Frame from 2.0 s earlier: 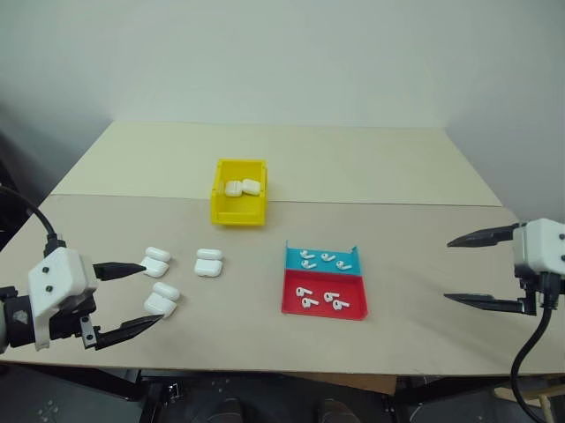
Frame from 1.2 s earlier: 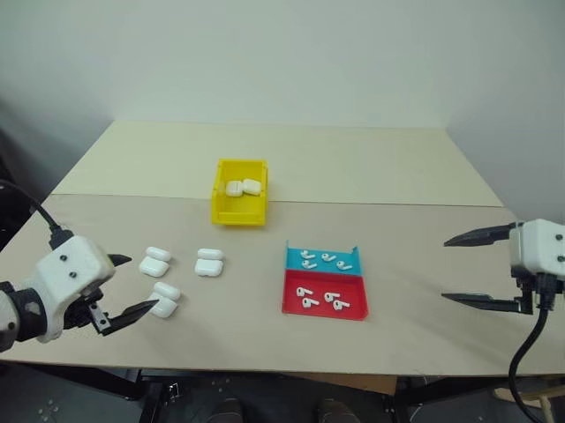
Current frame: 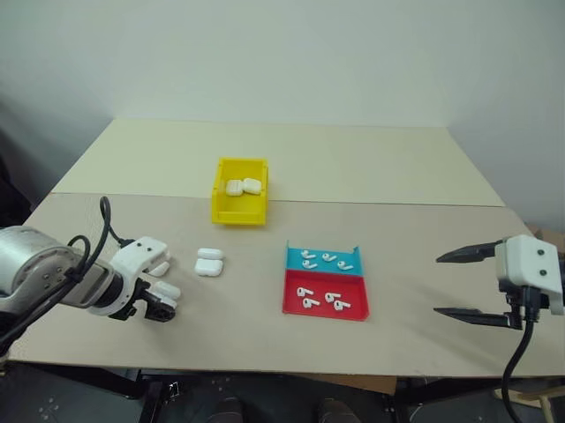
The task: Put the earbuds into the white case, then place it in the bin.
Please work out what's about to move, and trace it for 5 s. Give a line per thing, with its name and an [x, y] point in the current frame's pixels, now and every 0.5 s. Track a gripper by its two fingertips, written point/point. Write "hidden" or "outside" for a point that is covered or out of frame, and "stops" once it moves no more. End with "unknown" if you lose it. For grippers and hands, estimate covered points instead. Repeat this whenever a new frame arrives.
white earbud case: [162, 300] [162, 300] [162, 300] [176, 291] [244, 247] [241, 257] [241, 286] [242, 286] [244, 286] stops
left gripper: [144, 289]/[175, 314] [147, 290]/[178, 315] [146, 295]/[176, 313] [162, 289]/[187, 304] [234, 241]/[259, 268] [230, 251]/[261, 276] [231, 273]/[258, 307] [232, 273]/[260, 307] [234, 273]/[261, 308] stops
right gripper: [436, 260]/[433, 309] [436, 263]/[433, 311] [435, 264]/[432, 312] [429, 262]/[427, 310] [393, 252]/[404, 301] [350, 270]/[366, 315] [335, 282]/[345, 314] [336, 291]/[343, 313] [336, 294]/[340, 314] stops

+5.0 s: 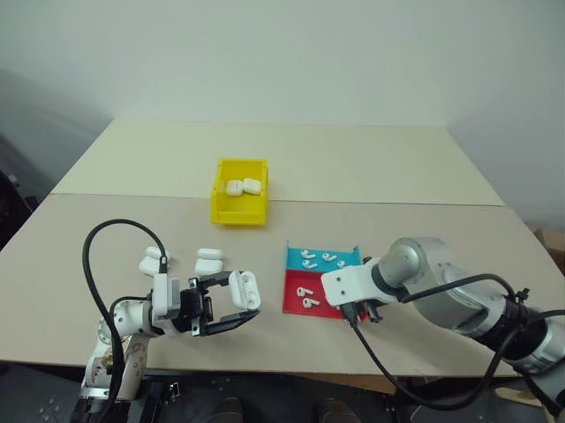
white earbud case: [245, 290] [246, 291] [246, 292] [245, 293] [243, 293] [243, 292] [243, 292] [251, 284] [290, 249] [302, 233] [303, 233]
white earbud: [341, 305] [341, 305] [341, 305] hidden hidden hidden hidden [346, 263] [349, 189] [343, 179] [310, 214]
left gripper: [236, 277]/[260, 311] [237, 277]/[261, 311] [238, 278]/[261, 312] [236, 279]/[260, 313] [234, 280]/[259, 313] [234, 279]/[258, 312] [234, 279]/[258, 312] [242, 269]/[267, 305] [281, 235]/[308, 276] [292, 221]/[321, 265] [293, 222]/[323, 267]
right gripper: [338, 295]/[342, 313] [341, 295]/[344, 311] [340, 297]/[344, 311] [336, 298]/[341, 310] [335, 299]/[339, 310] [335, 300]/[338, 309] [336, 300]/[339, 309] [341, 265]/[342, 277] [347, 179]/[341, 195] [340, 165]/[335, 187] [306, 200]/[303, 223]

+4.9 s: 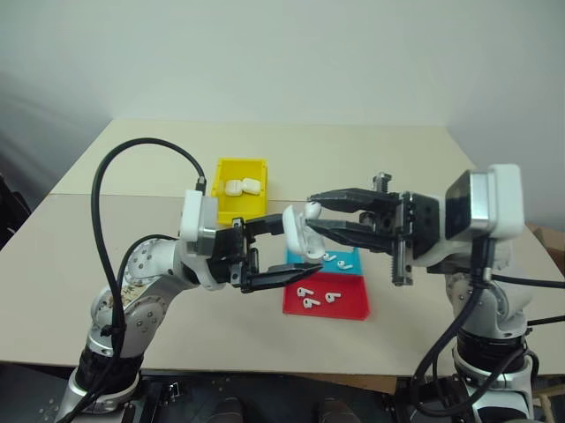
white earbud case: [303, 233] [303, 235] [299, 241] [277, 267] [255, 304] [256, 306] stops
white earbud: [311, 213] [305, 218] [301, 227] [281, 256] [257, 292] [259, 294] stops
left gripper: [293, 221]/[323, 266] [294, 224]/[323, 269] [290, 229]/[318, 273] [269, 253]/[291, 294] [249, 287]/[266, 326] [251, 289]/[267, 328] stops
right gripper: [307, 199]/[305, 222] [302, 204]/[298, 226] [308, 199]/[304, 229] [325, 193]/[323, 234] [324, 230]/[334, 257] [321, 248]/[329, 263] [322, 250]/[329, 264] stops

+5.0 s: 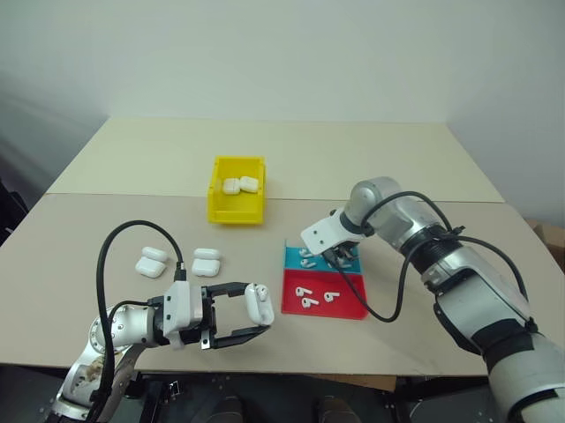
white earbud case: [260, 305] [260, 305] [271, 279] [290, 243] [303, 230] [311, 222] [319, 216] [319, 220] [319, 222] [318, 223] [335, 217]
white earbud: [262, 293] [262, 293] [273, 267] [292, 231] [305, 218] [313, 211] [320, 204] [322, 208] [322, 209] [321, 211] [339, 207]
white earbud: hidden hidden hidden [353, 162] [350, 173] [338, 192] [328, 207] [329, 217] [328, 225] [327, 229] [344, 224]
left gripper: [254, 287]/[271, 326] [254, 287]/[271, 326] [264, 263]/[283, 302] [282, 229]/[304, 269] [294, 216]/[319, 257] [302, 210]/[329, 250] [310, 205]/[339, 246] [310, 208]/[338, 249] [311, 210]/[338, 251] [310, 211]/[335, 251] [329, 205]/[349, 242]
right gripper: [325, 253]/[328, 262] [325, 253]/[328, 262] [334, 209]/[333, 219] [352, 155]/[346, 167] [350, 164]/[341, 177] [339, 183]/[330, 196] [330, 198]/[320, 211] [331, 208]/[321, 222] [327, 214]/[321, 229] [349, 198]/[344, 213] [319, 179]/[316, 187]

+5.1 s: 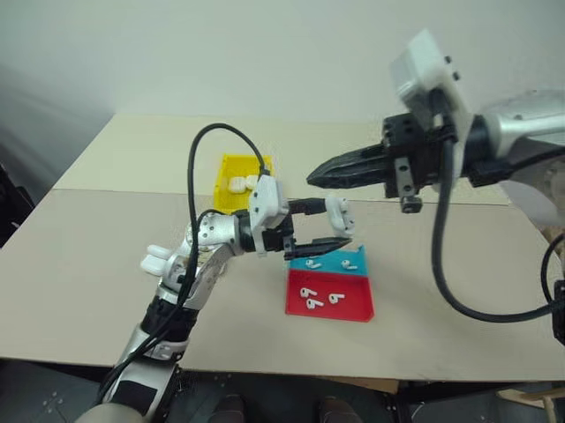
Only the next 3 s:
white earbud case: [340, 216] [342, 218] [336, 215] [296, 148] hidden [243, 199] [243, 202]
left gripper: [334, 204]/[352, 240] [333, 203]/[351, 237] [329, 200]/[347, 234] [282, 142]/[310, 166] [230, 165]/[255, 167] [217, 159]/[260, 160] [209, 211]/[230, 244]
right gripper: [310, 175]/[306, 182] [307, 207]/[304, 211] [327, 193]/[324, 197] [380, 123]/[378, 128] [380, 176]/[379, 180] [377, 182]/[375, 184] [424, 263]/[422, 267]

